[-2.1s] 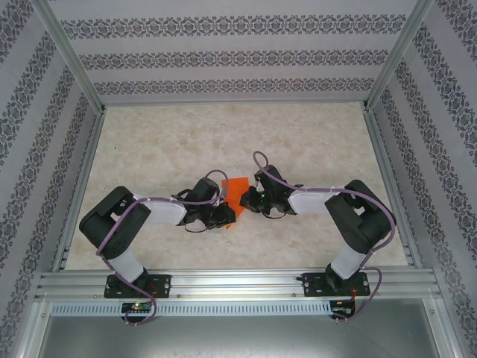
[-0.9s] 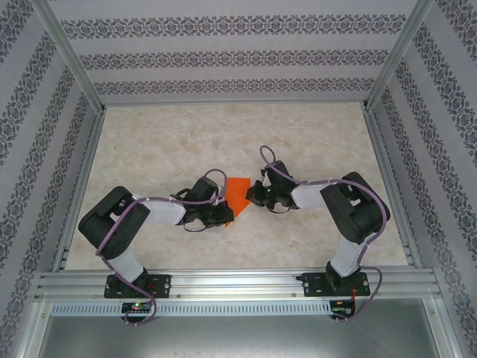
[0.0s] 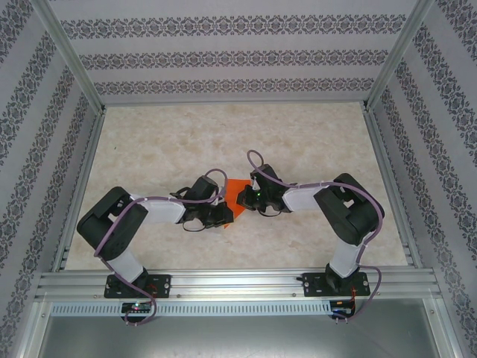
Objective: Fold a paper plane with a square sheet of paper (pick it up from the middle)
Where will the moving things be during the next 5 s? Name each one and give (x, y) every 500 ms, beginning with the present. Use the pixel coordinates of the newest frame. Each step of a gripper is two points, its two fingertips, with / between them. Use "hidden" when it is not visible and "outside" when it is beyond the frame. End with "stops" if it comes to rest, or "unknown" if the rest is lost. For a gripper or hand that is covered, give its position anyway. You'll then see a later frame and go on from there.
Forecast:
robot's left gripper: (231, 222)/(233, 221) (237, 201)/(240, 199) (238, 202)/(239, 201) (233, 210)/(233, 210) (239, 211)/(240, 211) (238, 214)/(238, 214) (232, 219)/(233, 219) (224, 222)/(225, 222) (216, 226)/(217, 225) (225, 211)/(229, 209) (228, 211)/(230, 210)

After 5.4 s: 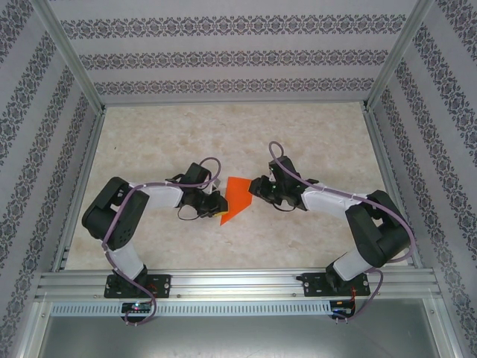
robot's left gripper: (225, 213)/(228, 211) (228, 196)/(231, 195) (226, 199)/(229, 198) (226, 202)/(230, 201) (225, 205)/(228, 204) (225, 205)/(228, 204) (225, 205)/(228, 204) (225, 203)/(229, 202) (223, 206)/(233, 207) (222, 216)/(234, 221) (222, 215)/(233, 221)
robot's right gripper: (250, 190)/(256, 193) (248, 197)/(255, 201) (246, 200)/(253, 205) (246, 200)/(253, 204) (244, 199)/(252, 204) (242, 199)/(249, 203) (239, 197)/(245, 201) (235, 198)/(238, 200) stops

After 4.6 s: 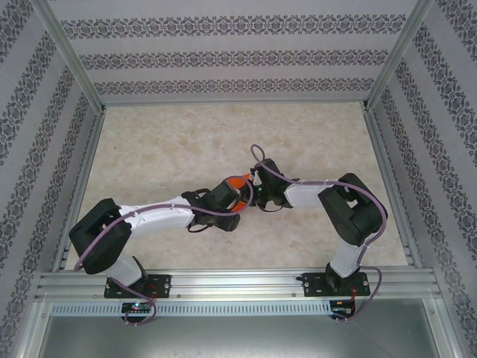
robot's left gripper: (221, 216)/(233, 222) (223, 215)/(233, 220) (222, 214)/(230, 218) (221, 215)/(231, 221) (222, 217)/(228, 220) (224, 217)/(226, 219) (221, 215)/(226, 217) stops
robot's right gripper: (236, 199)/(236, 199) (237, 201)/(238, 201) (237, 200)/(239, 201) (237, 195)/(238, 195) (236, 194)/(237, 194) (237, 194)/(237, 195) (237, 194)/(237, 195) (237, 194)/(240, 196) (245, 186)/(251, 191) (236, 194)/(240, 196) (229, 194)/(231, 195)

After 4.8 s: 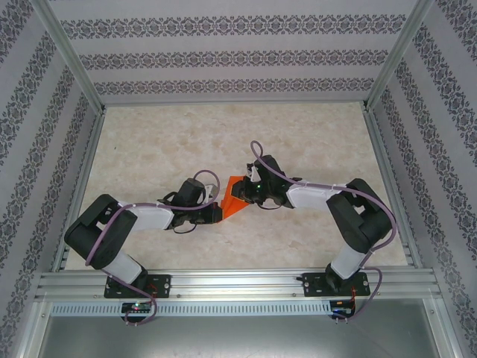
robot's right gripper: (230, 194)/(233, 196) (229, 193)/(235, 196) (225, 190)/(235, 196) (229, 192)/(235, 196) (229, 192)/(234, 195) (230, 192)/(234, 194) (230, 193)/(233, 194) (231, 192)/(235, 194) (242, 183)/(252, 190) (235, 191)/(239, 193) (227, 191)/(230, 193)

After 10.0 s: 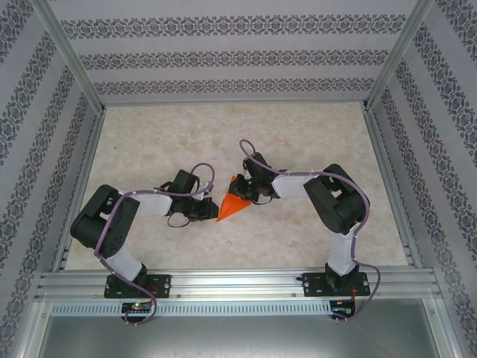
robot's left gripper: (218, 217)/(219, 216) (216, 218)/(218, 217) (215, 218)/(217, 218) (219, 207)/(223, 206) (224, 215)/(227, 214) (221, 217)/(224, 217) (221, 220)/(223, 220) (218, 224)/(221, 223) (212, 231)/(217, 230) (219, 217)/(225, 215) (225, 212)/(230, 211)

